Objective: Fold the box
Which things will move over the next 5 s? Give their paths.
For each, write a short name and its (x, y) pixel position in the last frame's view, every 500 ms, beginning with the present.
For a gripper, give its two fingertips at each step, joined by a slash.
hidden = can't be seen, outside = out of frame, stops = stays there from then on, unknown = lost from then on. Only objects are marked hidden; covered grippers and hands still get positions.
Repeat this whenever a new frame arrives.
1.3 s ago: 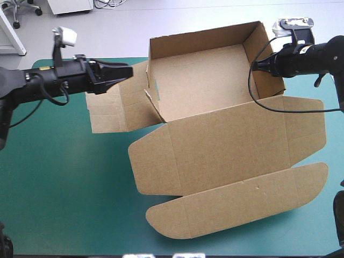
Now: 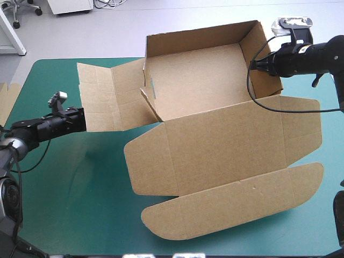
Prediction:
brown cardboard box: (213, 131) (217, 130) (220, 130) (223, 129) (226, 129) (225, 130) (221, 130) (214, 136) (203, 142) (200, 145) (199, 144)
left gripper: (114, 113)/(114, 117) (134, 103)/(134, 106) (146, 91)/(146, 95) (154, 78)/(154, 82) (162, 66)/(162, 70) (162, 67)/(162, 72) (161, 66)/(161, 71) (165, 71)/(165, 76) (160, 77)/(159, 82) (158, 82)/(157, 87) (156, 87)/(155, 91)
right gripper: (262, 65)/(268, 64) (263, 65)/(269, 64) (264, 65)/(270, 64) (265, 65)/(271, 64) (266, 64)/(272, 63) (265, 64)/(271, 63) (264, 65)/(270, 64) (257, 75)/(263, 73) (244, 83)/(250, 82) (240, 88)/(246, 87) (238, 88)/(244, 88)

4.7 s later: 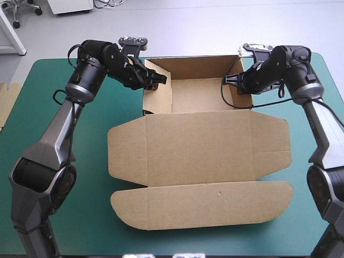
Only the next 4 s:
brown cardboard box: (199, 146) (199, 143) (196, 145) (192, 146) (186, 145) (187, 150) stops
left gripper: (157, 84)/(156, 89) (155, 88)/(153, 92) (150, 91)/(147, 94) (148, 93)/(146, 96) (147, 95)/(144, 97) (148, 100)/(145, 103) stops
right gripper: (239, 90)/(245, 89) (237, 87)/(243, 87) (234, 93)/(240, 92) (230, 95)/(236, 95) (226, 98)/(232, 98) (225, 102)/(232, 102) (223, 100)/(234, 102) (220, 99)/(236, 101) (219, 98)/(236, 101)

